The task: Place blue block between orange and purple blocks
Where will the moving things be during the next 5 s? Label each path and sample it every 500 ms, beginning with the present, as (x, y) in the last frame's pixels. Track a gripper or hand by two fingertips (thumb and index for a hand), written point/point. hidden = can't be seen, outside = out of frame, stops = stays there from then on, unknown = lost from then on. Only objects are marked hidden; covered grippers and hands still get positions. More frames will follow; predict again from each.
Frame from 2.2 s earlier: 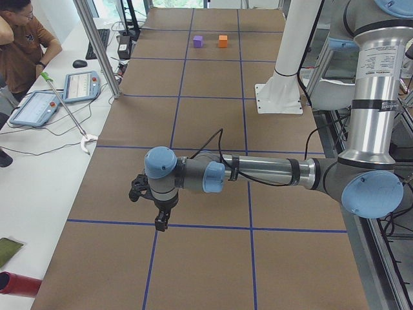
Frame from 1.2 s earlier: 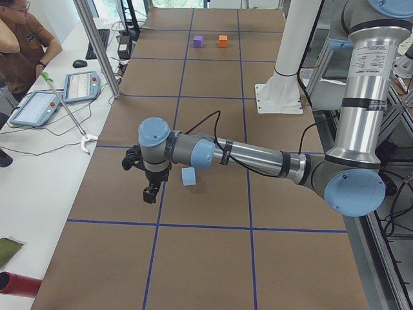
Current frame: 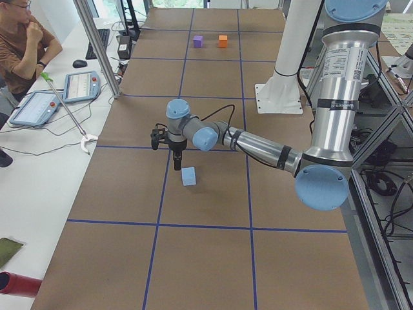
light blue block: (188, 176) (188, 176) (188, 176) (188, 176) (189, 146) (190, 115) (192, 98) (194, 94) (196, 92) (197, 93) hidden
hand on the right: (28, 24)/(31, 22) (45, 36)/(49, 35) (61, 48)/(67, 48) (78, 60)/(85, 62) stops
robot's left gripper: (177, 170)/(177, 154) (181, 179)/(182, 163) (185, 184)/(185, 168) (189, 185)/(189, 171) (193, 173)/(193, 164) (187, 125)/(187, 118) (196, 94)/(196, 88) (195, 94)/(195, 88) (196, 96)/(197, 88) (191, 93)/(191, 83) (175, 99)/(175, 87)
robot's right gripper: (208, 0)/outside outside outside (209, 0)/outside outside outside outside outside outside (185, 13)/(187, 10) (192, 42)/(194, 37)

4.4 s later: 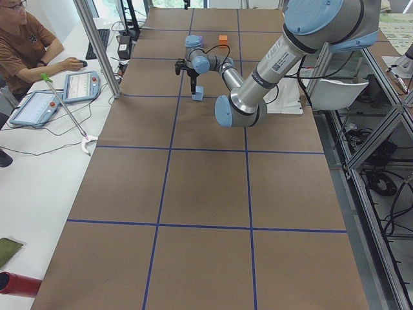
light blue block: (197, 93) hidden hidden (197, 93) (197, 93) (197, 93) (197, 93) (198, 90) (198, 65) (198, 40) (200, 27)
robot's left gripper: (193, 94)/(194, 84) (176, 94)/(176, 82) (172, 125)/(175, 112) (163, 147)/(169, 133) (162, 150)/(168, 136) (162, 151)/(168, 136) (162, 151)/(168, 137) (163, 151)/(168, 137) (163, 150)/(169, 136) stops
robot's right gripper: (185, 8)/(187, 6) (190, 36)/(193, 31) (193, 66)/(196, 59) (189, 88)/(193, 79) (191, 91)/(195, 82) (194, 92)/(197, 82) (198, 96)/(200, 86) (195, 94)/(197, 88) (194, 62)/(196, 56) (194, 27)/(195, 21) (203, 24)/(203, 20)

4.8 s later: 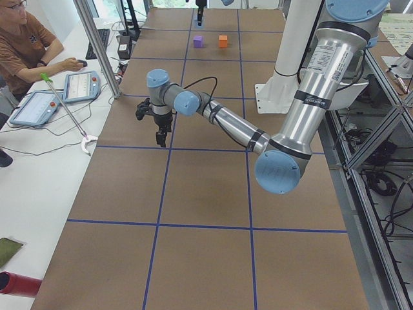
light blue block: (199, 25) (202, 30) (206, 34) (208, 38) (207, 40) stops
robot's left gripper: (163, 147)/(169, 133) (163, 146)/(169, 133) (163, 146)/(169, 132) (163, 146)/(169, 132) (163, 146)/(169, 132) (163, 146)/(169, 132) (163, 146)/(168, 132) (163, 146)/(169, 133) (160, 167)/(170, 152) (167, 207)/(178, 188) (169, 227)/(177, 206)
robot's right gripper: (199, 24)/(200, 19) (205, 28)/(206, 24) (207, 35)/(208, 31) (208, 39)/(208, 34) (207, 42)/(207, 37) (208, 42)/(208, 37) (207, 41)/(208, 34) (205, 26)/(205, 20) (207, 11)/(205, 5) (210, 4)/outside (209, 2)/outside

